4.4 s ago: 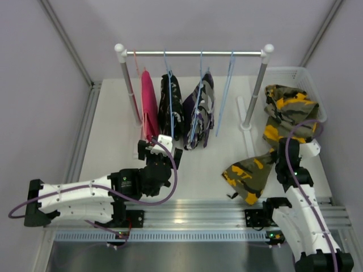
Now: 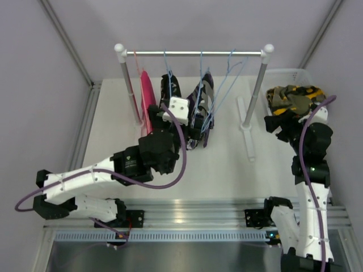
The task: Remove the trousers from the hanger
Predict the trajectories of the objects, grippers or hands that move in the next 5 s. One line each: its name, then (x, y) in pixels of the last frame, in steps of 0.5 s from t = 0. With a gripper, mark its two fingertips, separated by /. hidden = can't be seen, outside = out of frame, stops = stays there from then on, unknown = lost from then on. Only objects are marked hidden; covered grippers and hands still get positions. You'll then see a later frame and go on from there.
blue wire hanger: (199, 95) (199, 95) (199, 95) (199, 95) (200, 95) (205, 94) (205, 94) (205, 93) (203, 91) (199, 87) (195, 83)
robot's left gripper: (169, 107)/(198, 114) (180, 97)/(204, 101) (192, 89)/(215, 94) (192, 83)/(210, 86) (200, 84)/(208, 86) (207, 83)/(207, 83) (207, 83)/(207, 83) (206, 82)/(206, 82) (205, 76)/(205, 76) (204, 71)/(204, 71) (198, 69)/(198, 69)
robot's right gripper: (266, 117)/(280, 123) (261, 127)/(275, 131) (260, 129)/(274, 133) stops

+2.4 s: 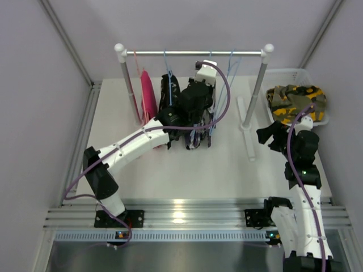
purple camouflage trousers: (202, 112) (203, 112) (202, 112) (202, 111) (199, 110) (197, 108) (194, 111) (189, 124) (185, 133) (187, 139) (192, 136)
blue wire hanger: (205, 94) (205, 94) (205, 94) (203, 92) (199, 88) (195, 83) (191, 84) (187, 95) (183, 104) (187, 115) (192, 115)
robot's left gripper: (206, 83)/(207, 84) (207, 84)/(207, 84) (206, 83)/(206, 83) (205, 78)/(205, 78) (204, 71)/(204, 71) (201, 70)/(201, 70) (193, 68)/(193, 68) (190, 85)/(190, 85) (182, 90)/(182, 90) (197, 105)/(197, 105) (198, 102)/(198, 102)
robot's right gripper: (258, 130)/(273, 135) (258, 130)/(273, 135) (258, 130)/(273, 135) (258, 130)/(273, 135) (258, 130)/(273, 135) (258, 130)/(272, 135) (257, 131)/(272, 135) (246, 131)/(259, 131) (237, 136)/(247, 129) (230, 138)/(240, 127) (179, 162)/(196, 148)

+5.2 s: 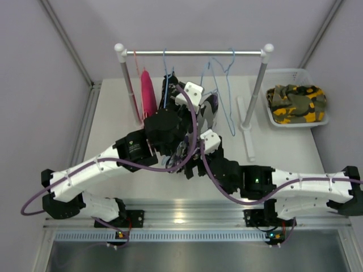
purple camouflage trousers: (194, 135) (200, 134) (204, 134) (206, 133) (208, 132) (208, 136) (205, 140) (206, 142) (204, 147) (209, 146) (222, 139)
blue wire hanger: (194, 115) (195, 113) (197, 113) (200, 114) (202, 115) (202, 119) (200, 123) (200, 125) (199, 129) (201, 129) (203, 126)
robot's left gripper: (197, 101)/(197, 101) (195, 99)/(195, 99) (198, 100)/(198, 100) (200, 102)/(200, 102) (203, 105)/(203, 105) (204, 109)/(204, 109) (200, 112)/(200, 112) (199, 113)/(199, 113) (197, 117)/(197, 117) (196, 118)/(196, 118) (192, 116)/(192, 116)
robot's right gripper: (181, 159)/(201, 147) (184, 151)/(207, 142) (187, 146)/(210, 138) (189, 147)/(212, 139) (197, 143)/(210, 140) (205, 141)/(206, 141) (204, 142)/(204, 141) (208, 139)/(208, 139) (211, 134)/(211, 134) (214, 130)/(214, 130) (230, 124)/(230, 124)

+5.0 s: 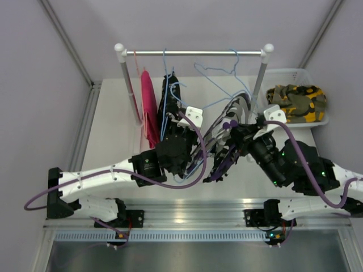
purple camouflage trousers: (222, 139) (228, 137) (232, 136) (240, 132) (265, 130) (290, 129) (302, 129) (305, 131) (304, 126) (299, 113) (295, 101)
blue wire hanger: (231, 84) (228, 84) (231, 87) (228, 88) (229, 89) (229, 89) (228, 90) (227, 90) stops
robot's left gripper: (192, 116)/(192, 116) (192, 119)/(192, 119) (191, 124)/(191, 124) stops
robot's right gripper: (230, 124)/(230, 124) (240, 117)/(240, 117) (255, 115)/(255, 115) (270, 105)/(270, 105) (283, 102)/(284, 101) (315, 99)/(315, 99) (327, 107)/(327, 107) (337, 101)/(338, 101) (325, 97)/(326, 97) (299, 77)/(300, 77) (335, 57)/(336, 57)

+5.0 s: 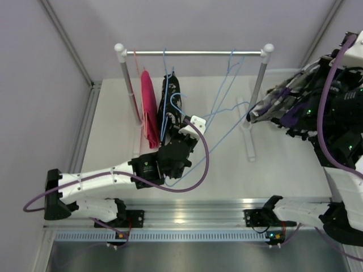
yellow camouflage trousers: hidden hidden (297, 104) hidden (297, 106) (297, 110) stops
purple camouflage trousers: (295, 101) (291, 102) (290, 101) (291, 94) (288, 92) (289, 97) stops
blue wire hanger: (201, 131) (201, 131) (201, 131) (200, 131) (202, 130) (203, 130) (202, 131) (196, 129) (188, 120) (182, 111) (178, 105)
robot's left gripper: (188, 125)/(188, 125) (188, 125)/(188, 125) (187, 125)/(187, 125) (187, 125)/(187, 125) (188, 125)/(188, 125) (189, 125)/(189, 125) (188, 125)/(188, 125) (184, 126)/(184, 126) (169, 113)/(169, 113) (175, 109)/(175, 109) (162, 104)/(162, 104)
robot's right gripper: (334, 58)/(335, 58) (327, 70)/(328, 70) (319, 69)/(319, 69) (323, 65)/(323, 65) (297, 80)/(297, 80) (289, 82)/(298, 88) (292, 70)/(308, 80) (304, 41)/(321, 53) (302, 45)/(320, 56) (302, 45)/(320, 57) (299, 50)/(317, 61)

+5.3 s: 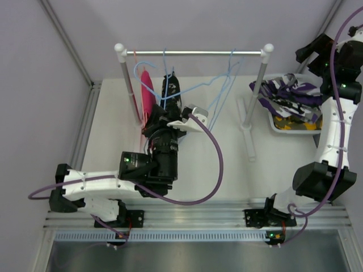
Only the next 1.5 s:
blue wire hanger: (176, 102) (170, 101) (179, 104) (189, 106)
robot's left gripper: (158, 104)/(158, 104) (150, 101)/(150, 101) (168, 104)/(168, 104) (180, 99)/(180, 99)
robot's right gripper: (298, 51)/(316, 62) (296, 54)/(313, 65) (294, 56)/(311, 68) (292, 57)/(308, 69)

